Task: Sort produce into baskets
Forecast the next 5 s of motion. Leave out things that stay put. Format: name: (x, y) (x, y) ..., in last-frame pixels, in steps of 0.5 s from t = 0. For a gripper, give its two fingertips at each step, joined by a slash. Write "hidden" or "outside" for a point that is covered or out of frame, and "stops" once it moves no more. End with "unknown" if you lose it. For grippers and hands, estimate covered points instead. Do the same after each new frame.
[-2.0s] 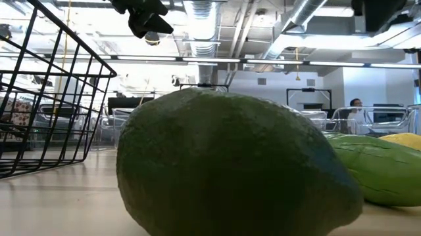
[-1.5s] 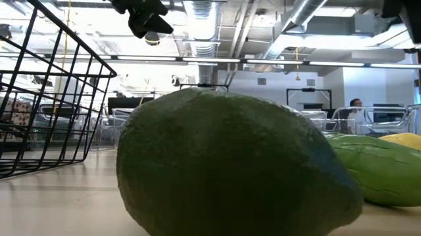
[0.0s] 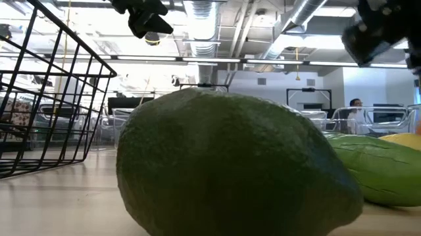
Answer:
orange fruit: (420, 130) (345, 52) (328, 73) (311, 93) (302, 111) (305, 119) hidden hidden hidden hidden hidden
robot's left gripper: (172, 30)/(167, 15) (172, 30)/(167, 14) (172, 30)/(167, 14) (172, 30)/(167, 14) (172, 30)/(167, 14) (172, 29)/(168, 14) (203, 17)/(201, 2) (234, 84)/(236, 77) (242, 104)/(246, 97) (244, 97)/(250, 92) (250, 126)/(258, 123)
robot's right gripper: outside (331, 57)/(346, 66) (287, 62)/(302, 62) (287, 99)/(299, 91) (291, 117)/(301, 107) (294, 118)/(306, 104) (287, 88)/(301, 78) (286, 57)/(302, 55) (277, 33)/(293, 42) outside/(282, 20) outside/(283, 9)

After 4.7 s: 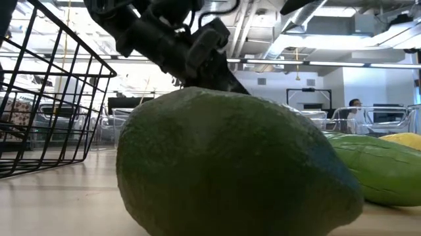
robot's left gripper: (244, 106)/(251, 101) (249, 127)/(256, 125) (252, 125)/(252, 125) (251, 97)/(251, 96) (214, 43)/(214, 43) (171, 59)/(171, 59) (156, 78)/(156, 78) (158, 92)/(161, 93) (158, 95)/(162, 96) stops
robot's right gripper: outside/(282, 14) outside/(283, 8) outside/(283, 8) outside/(283, 8) outside/(279, 8) (239, 36)/(258, 53) (217, 114)/(241, 114) (213, 131)/(235, 128) (204, 129)/(226, 130) (198, 128)/(221, 132) (198, 134)/(221, 137)

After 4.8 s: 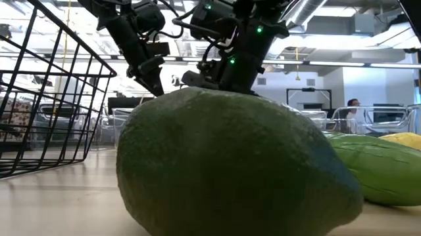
robot's right gripper: (200, 131)/(223, 133) (197, 156)/(221, 157) (200, 141)/(218, 143) (204, 131)/(211, 132) (201, 131)/(213, 134) (200, 131)/(216, 135) (199, 131)/(214, 135) (202, 128)/(215, 131) (207, 127)/(219, 129) (206, 129)/(220, 132) (205, 128)/(222, 133)

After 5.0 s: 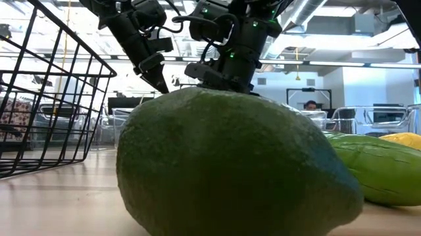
beige garlic clove: hidden hidden hidden hidden hidden hidden hidden (140, 74) (149, 75) (160, 74) hidden
robot's left gripper: (165, 92)/(167, 93) (165, 92)/(167, 93) (165, 92)/(167, 93) (165, 92)/(167, 93) (165, 92)/(167, 93) (165, 92)/(167, 93) (163, 76)/(165, 76) (151, 45)/(154, 44) (140, 31)/(142, 28) stops
robot's right gripper: (205, 128)/(222, 133) (205, 128)/(222, 131) (204, 127)/(222, 131) (204, 127)/(223, 132) (210, 145)/(229, 149) (211, 146)/(221, 148) (182, 128)/(191, 134) (140, 71)/(147, 82) (148, 61)/(153, 71) (160, 61)/(164, 69) (162, 62)/(169, 72)

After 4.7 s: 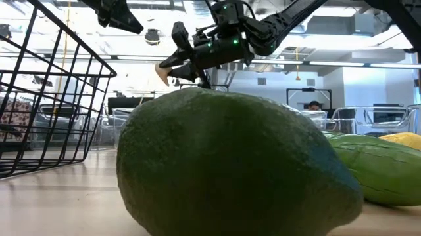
robot's left gripper: (140, 33)/(143, 30) (140, 33)/(143, 30) (145, 25)/(145, 18) (161, 20)/(155, 7) (188, 20)/(184, 10) (191, 23)/(186, 13) stops
robot's right gripper: (162, 62)/(166, 70) (163, 65)/(172, 79) (160, 54)/(168, 70) (187, 3)/(191, 21) outside outside/(249, 1) outside/(243, 54) outside/(230, 62) outside/(223, 62) outside/(260, 42) outside/(316, 32)

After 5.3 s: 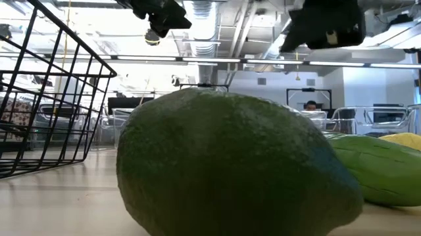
green cucumber: (372, 168) (371, 169) (358, 167) (342, 139) (326, 105) (310, 71) (312, 50) (331, 63) (335, 80) (336, 116) (344, 141)
robot's right gripper: outside/(288, 50) (279, 110)/(314, 135) (278, 102)/(310, 125) (286, 114)/(320, 131) (282, 186)/(315, 190) (275, 87)/(291, 99) (296, 57)/(307, 62) (321, 70)/(332, 70) (326, 89)/(336, 85) (335, 100)/(346, 94) (335, 97)/(347, 91)

